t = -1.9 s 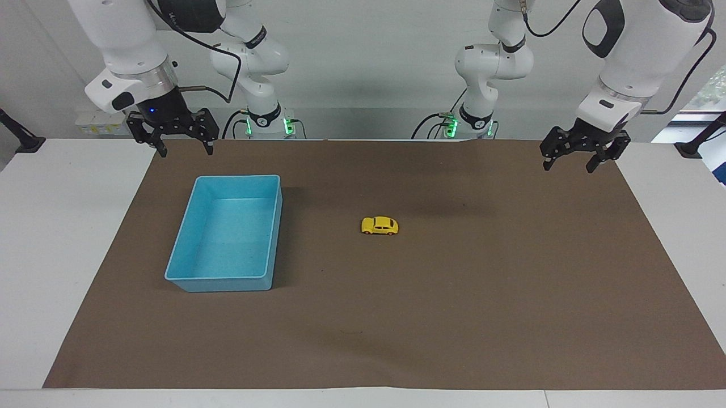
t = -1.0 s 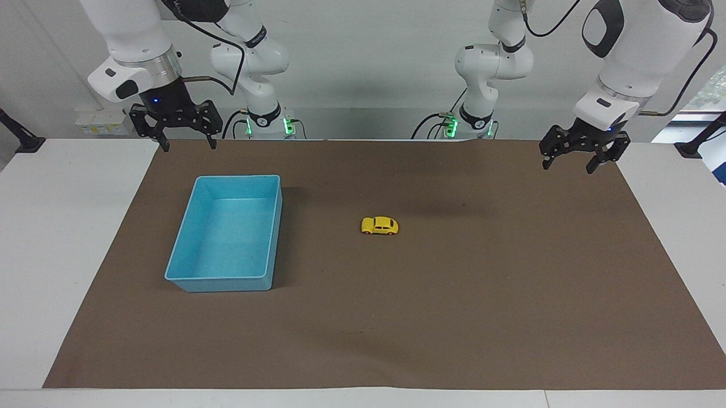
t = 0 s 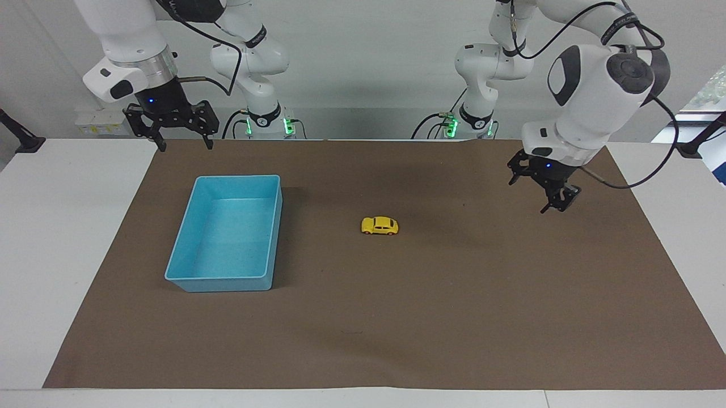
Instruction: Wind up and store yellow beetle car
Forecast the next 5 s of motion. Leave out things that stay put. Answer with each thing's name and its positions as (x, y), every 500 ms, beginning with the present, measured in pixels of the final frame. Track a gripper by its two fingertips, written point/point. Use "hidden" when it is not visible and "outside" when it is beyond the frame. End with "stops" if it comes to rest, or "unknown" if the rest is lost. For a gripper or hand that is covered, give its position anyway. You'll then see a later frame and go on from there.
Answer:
yellow beetle toy car: (380, 226) (380, 226) (380, 226) (380, 226) (380, 226) (380, 228) (390, 230) (405, 231) (422, 234) (441, 238) (457, 240)
robot's left gripper: (515, 183)/(544, 209) (469, 212)/(487, 241) (426, 228)/(438, 256) (389, 217)/(399, 242) (377, 215)/(385, 240) (377, 220)/(381, 234) (388, 222)/(392, 233) (403, 223)/(406, 235) (422, 226)/(425, 238) (441, 230)/(445, 242) (457, 233)/(460, 245)

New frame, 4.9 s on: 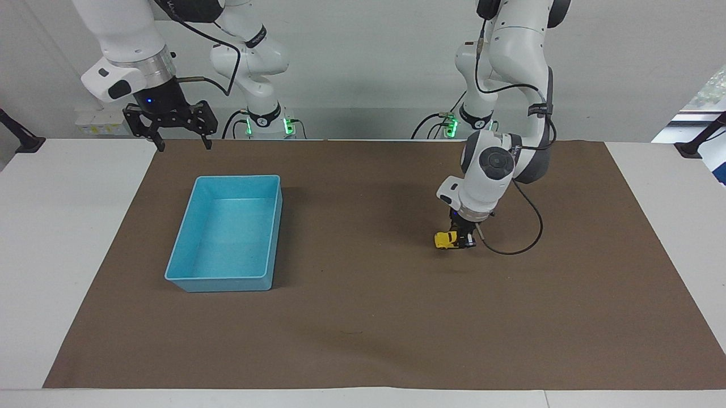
yellow beetle toy car: (454, 239) (472, 242) (449, 243) (369, 244) (302, 245) (296, 245) stops
robot's left gripper: (453, 232)/(457, 244) (470, 235)/(474, 247) (486, 232)/(498, 258) (505, 220)/(537, 241) (529, 196)/(568, 202) (554, 167)/(594, 168) (552, 161)/(590, 161) stops
robot's right gripper: (164, 148)/(207, 146) (164, 148)/(207, 146) (164, 148)/(207, 146) (164, 148)/(207, 146) (163, 148)/(207, 146) (164, 149)/(208, 143) (201, 148)/(239, 130) (242, 164)/(265, 139) (268, 198)/(276, 169) (278, 218)/(282, 190) (288, 237)/(291, 211)

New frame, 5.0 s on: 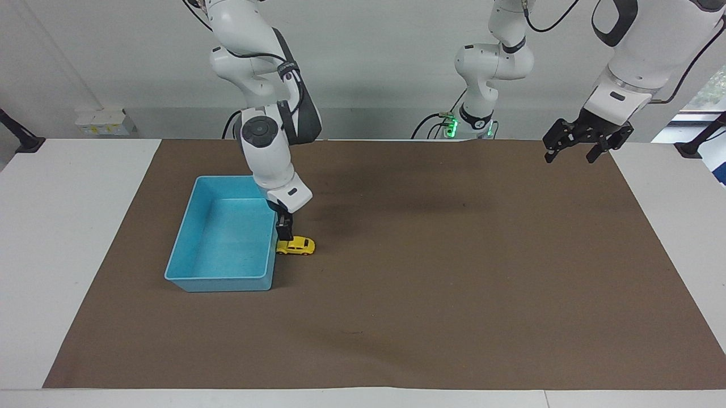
yellow beetle toy car: (296, 245) (296, 245) (296, 244) (307, 240) (291, 226) (269, 214) (239, 212) (232, 216) (234, 223) (238, 228) (239, 232)
robot's right gripper: (289, 239)/(292, 213) (292, 252)/(295, 226) (294, 246)/(295, 236) (306, 243)/(306, 232) (305, 228)/(306, 216) (263, 215)/(266, 203) (240, 214)/(242, 202) (228, 217)/(230, 206) (232, 225)/(234, 214) (234, 230)/(236, 219) (234, 233)/(236, 216)

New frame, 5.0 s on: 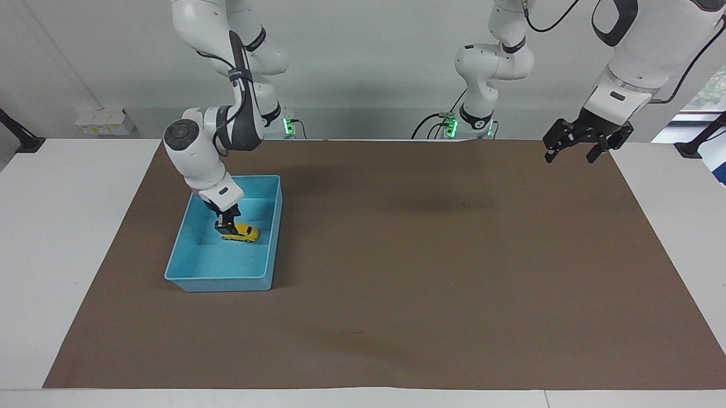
robot's right gripper: (234, 232)/(236, 216) (230, 230)/(237, 202) (213, 212)/(234, 184) (189, 175)/(226, 156) (178, 155)/(219, 146) (175, 148)/(216, 143) (173, 145)/(215, 141) (160, 144)/(203, 143) stops

